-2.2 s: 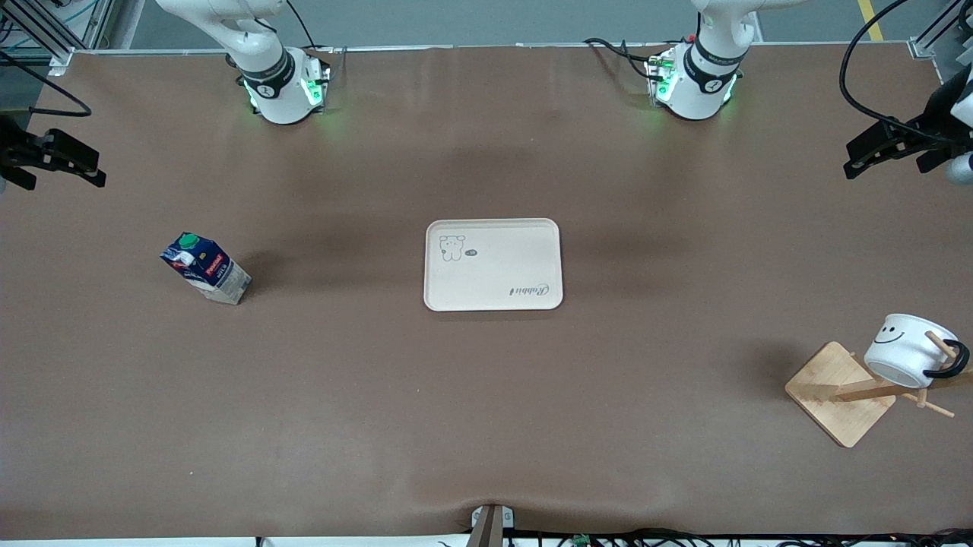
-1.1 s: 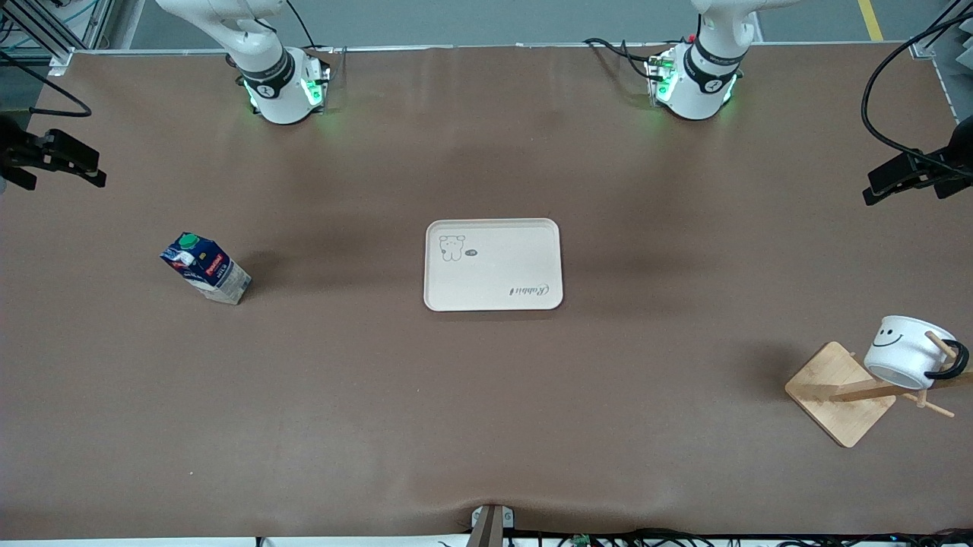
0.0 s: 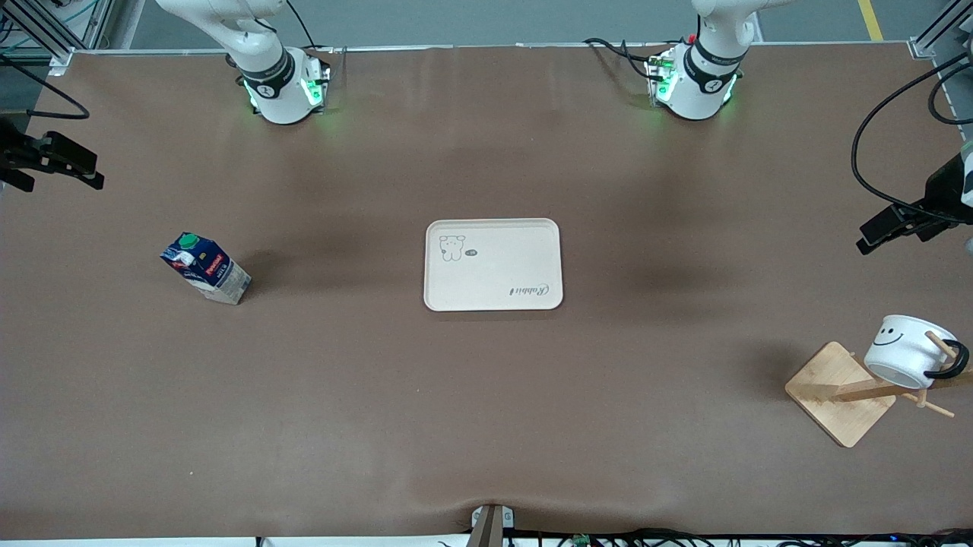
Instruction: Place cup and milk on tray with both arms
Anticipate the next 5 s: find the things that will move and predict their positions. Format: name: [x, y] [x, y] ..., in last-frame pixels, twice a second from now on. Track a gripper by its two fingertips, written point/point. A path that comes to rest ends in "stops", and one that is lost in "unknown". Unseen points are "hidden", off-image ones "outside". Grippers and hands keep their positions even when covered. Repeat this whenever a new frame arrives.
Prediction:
white smiley mug: [909, 351] [909, 351] [909, 351] [909, 351] [909, 351] [911, 348] [915, 341] [912, 346] [848, 328] [779, 309] [706, 290]
robot's left gripper: [863, 249]/[917, 237] [886, 267]/[927, 251] [890, 295]/[921, 278] [894, 310]/[921, 297] [909, 327]/[937, 317] [906, 347]/[931, 338] [896, 354]/[902, 352] [887, 354]/[889, 354] [838, 334]/[839, 334] [773, 309]/[774, 309] [686, 283]/[688, 283]
robot's right gripper: [34, 186]/[99, 183] [38, 189]/[102, 187] [48, 198]/[111, 195] [51, 212]/[114, 208] [32, 220]/[98, 219] [36, 223]/[100, 223] [71, 223]/[129, 224] [101, 231]/[154, 237] [122, 238]/[171, 248] [138, 246]/[184, 257] [149, 244]/[193, 256]

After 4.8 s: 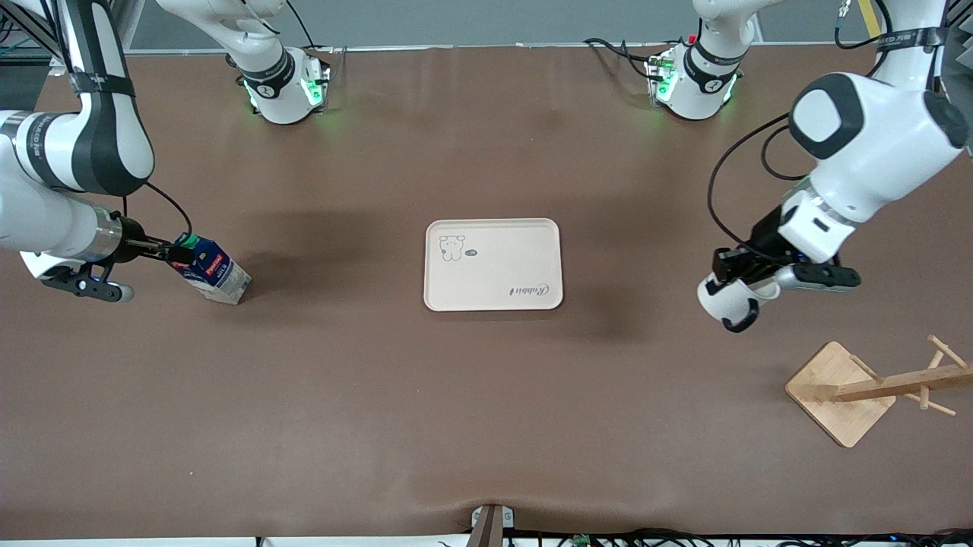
white smiley mug: [734, 296] [656, 275] [596, 251] [557, 238] [538, 246] hidden hidden [537, 246] stops
blue and white milk carton: [207, 269] [207, 269] [207, 269] [205, 268] [204, 264] [217, 256] [230, 249] [279, 242] [351, 238] [414, 244] [445, 248]
robot's left gripper: [710, 290]/[712, 290] [636, 268]/[638, 268] [578, 243]/[580, 242] [537, 234]/[539, 233] [520, 249]/[522, 249] [518, 243]/[520, 242] [513, 262]/[538, 247] [559, 285]/[604, 264] [659, 283]/[711, 263] [763, 250]/[822, 235] [787, 220]/[850, 207]
robot's right gripper: [144, 246]/[189, 257] [164, 246]/[205, 258] [175, 251]/[209, 261] [178, 253]/[203, 261] [161, 247]/[188, 255] [149, 243]/[177, 251] [172, 233]/[203, 240] [243, 221]/[274, 229] [326, 213]/[357, 223] [396, 226]/[426, 233] [426, 233]/[454, 237]

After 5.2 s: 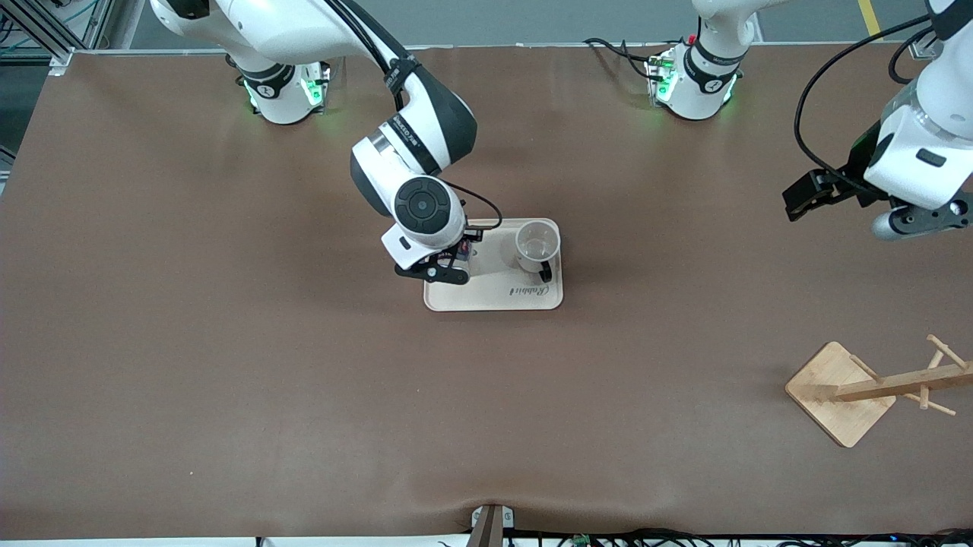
robot's left gripper: [792, 214]/[856, 201] [823, 194]/[893, 188] [835, 171]/[907, 168] [831, 173]/[903, 170] [831, 172]/[902, 169] [828, 173]/[900, 170] [828, 173]/[899, 170] [826, 173]/[897, 171] [819, 172]/[888, 171] [823, 171]/[892, 172] [830, 171]/[899, 171]
robot's right gripper: [433, 231]/[461, 236] [436, 234]/[468, 238] [433, 235]/[476, 241] [427, 232]/[471, 239] [410, 235]/[457, 243] [338, 246]/[388, 261] [259, 245]/[308, 267] [162, 236]/[217, 256] [86, 210]/[145, 221] [53, 180]/[116, 182] [53, 180]/[117, 179]

